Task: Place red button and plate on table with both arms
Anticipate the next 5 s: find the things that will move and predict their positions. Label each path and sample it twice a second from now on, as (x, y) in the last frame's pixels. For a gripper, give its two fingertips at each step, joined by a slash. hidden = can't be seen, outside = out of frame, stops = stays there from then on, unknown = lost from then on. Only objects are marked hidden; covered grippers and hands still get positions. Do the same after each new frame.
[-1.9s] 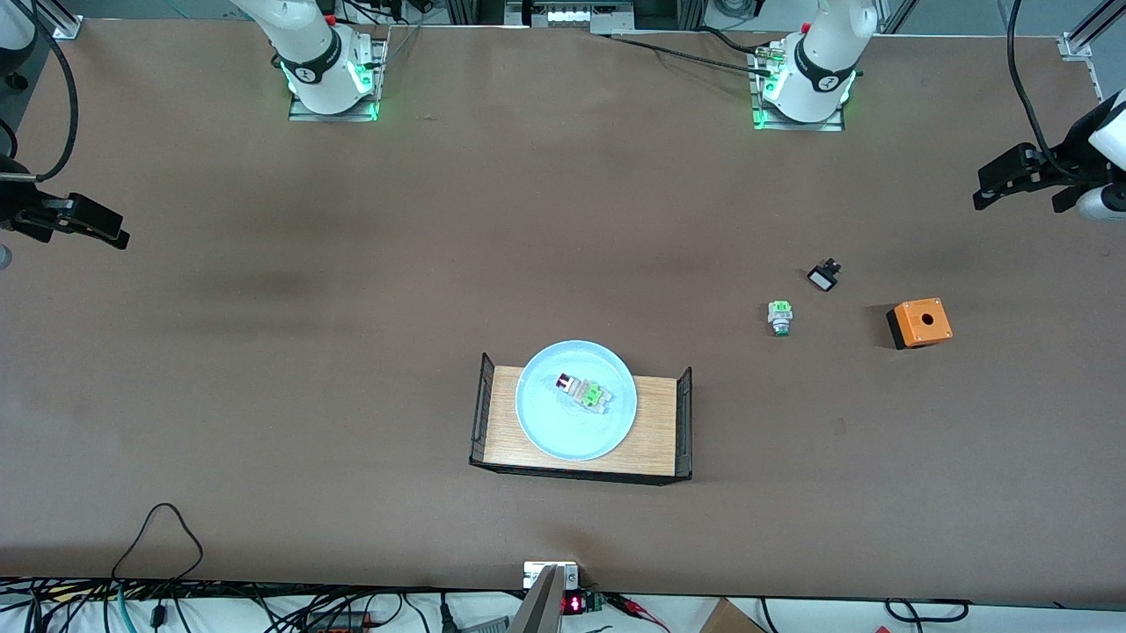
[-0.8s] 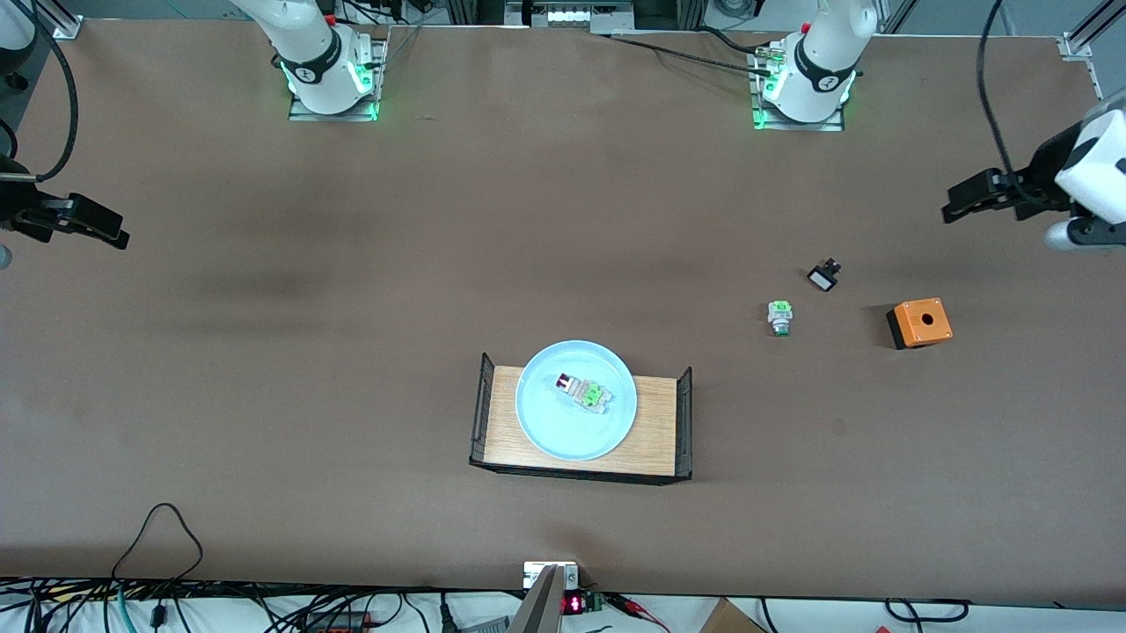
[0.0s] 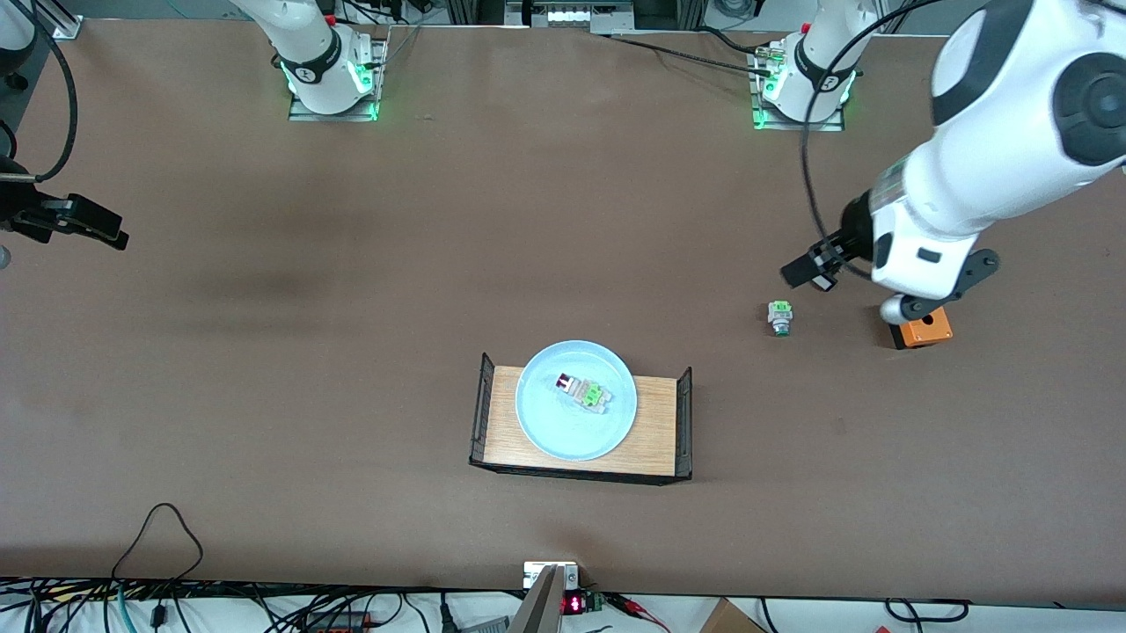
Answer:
red button switch with white-green body: (582, 390) (582, 390) (582, 390) (582, 390) (582, 390) (582, 390) (582, 390) (607, 385) (671, 371) (735, 356) (805, 364)
robot's left gripper: (788, 276)/(841, 245) (703, 319)/(744, 275) (629, 363)/(662, 316) (591, 386)/(623, 343) (574, 406)/(604, 363) (572, 413)/(601, 372) (576, 408)/(594, 383) (580, 405)/(593, 386) (616, 375)/(634, 356) (706, 360)/(730, 344) (827, 376)/(853, 366)

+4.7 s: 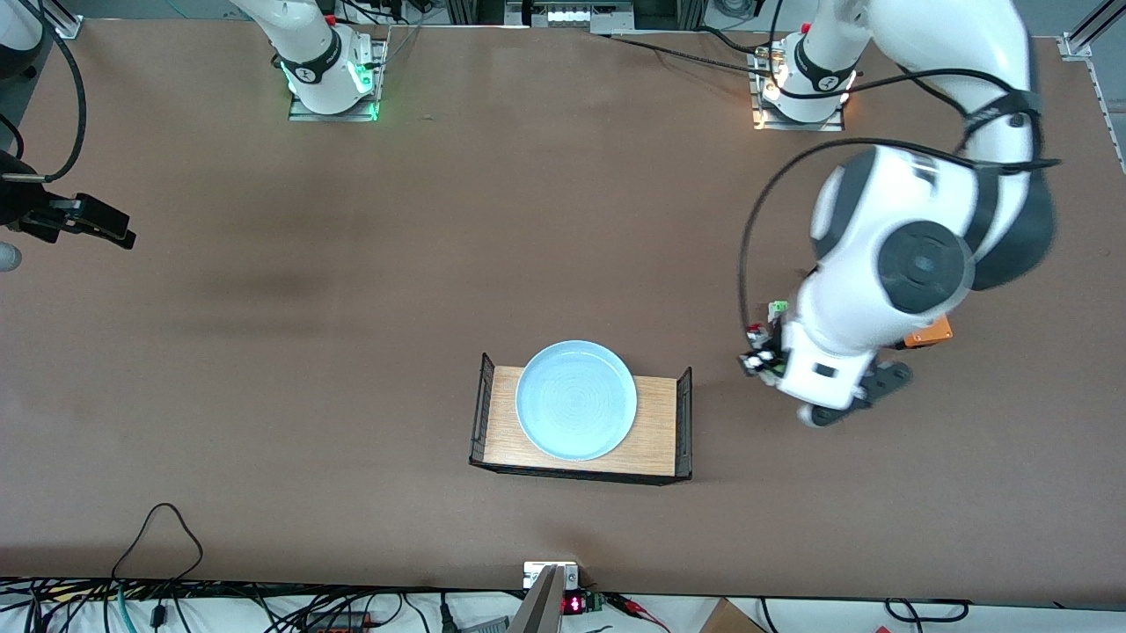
red button switch with white-green body: (764, 350) (839, 376) (889, 394) (872, 388) (855, 382) stops
robot's left gripper: (754, 364)/(779, 352) (862, 388)/(888, 381) (878, 404)/(901, 401) (848, 392)/(870, 390) (840, 387)/(861, 385) (845, 400)/(890, 396) (900, 359)/(955, 356) (953, 281)/(1020, 285) (995, 207)/(1072, 213) stops
robot's right gripper: (59, 236)/(129, 242) (110, 229)/(171, 238) (222, 215)/(279, 233) (360, 219)/(411, 247) (466, 250)/(503, 289) (514, 286)/(544, 327) (530, 302)/(558, 342) (515, 316)/(541, 357) (518, 325)/(543, 365) (522, 330)/(545, 365) (533, 338)/(545, 356)

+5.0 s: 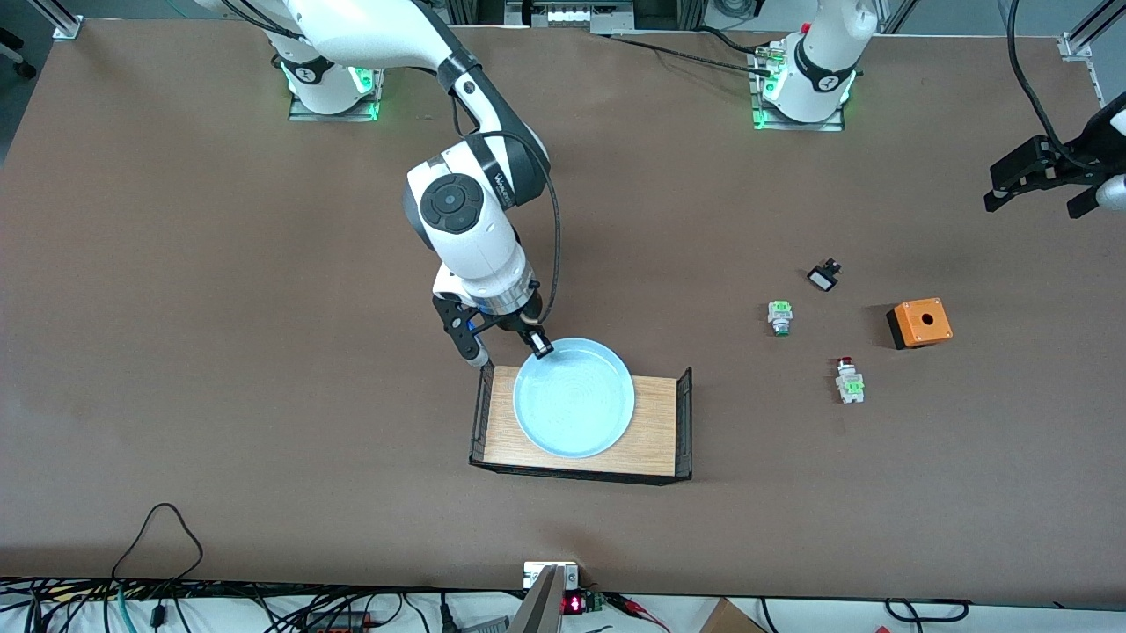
light blue plate: (574, 397) (560, 384) (546, 372) (532, 359) (417, 344) (337, 323) (304, 293) (303, 282) (305, 272) stops
robot's left gripper: (990, 205)/(1068, 211) (989, 205)/(1067, 211) (985, 201)/(1061, 204) (969, 195)/(1044, 196) (976, 195)/(1052, 195) (980, 194)/(1056, 194) stops
robot's right gripper: (535, 339)/(544, 354) (542, 351)/(542, 352) (552, 336)/(553, 336) (493, 305)/(494, 306) (364, 302)/(365, 303) (277, 298)/(278, 298) (246, 280)/(247, 280) (252, 276)/(253, 276) (252, 268)/(253, 268) (255, 266)/(262, 266) (239, 269)/(276, 271)

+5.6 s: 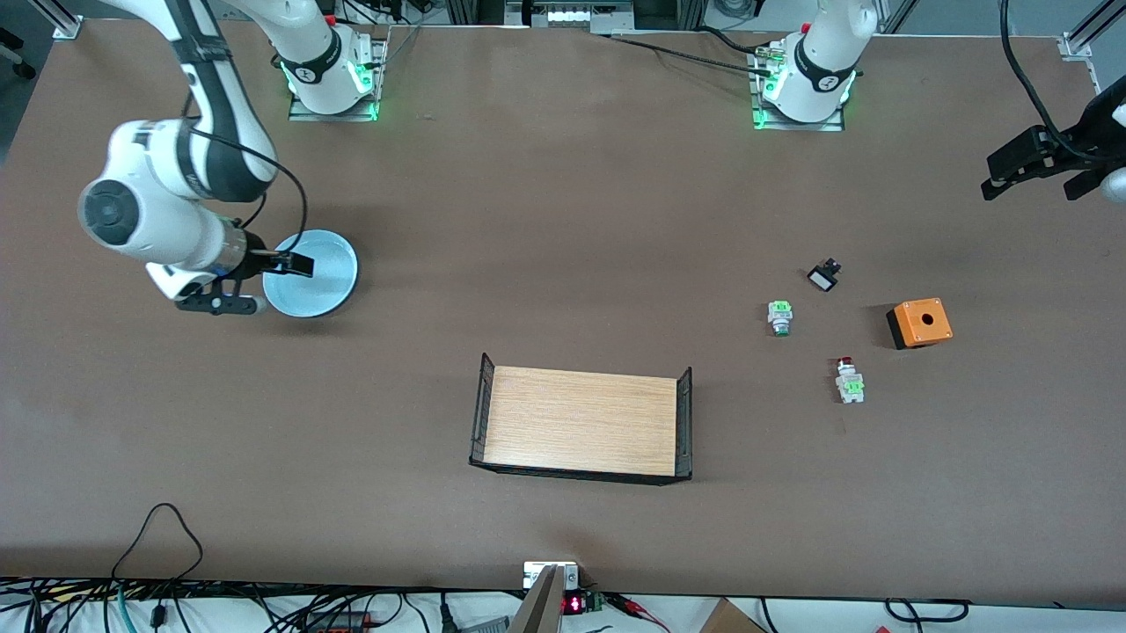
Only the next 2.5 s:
robot's right gripper: (259, 269)/(306, 272) (195, 268)/(251, 271) (140, 266)/(205, 270) (58, 259)/(122, 268) (78, 247)/(142, 254) (81, 239)/(146, 244)

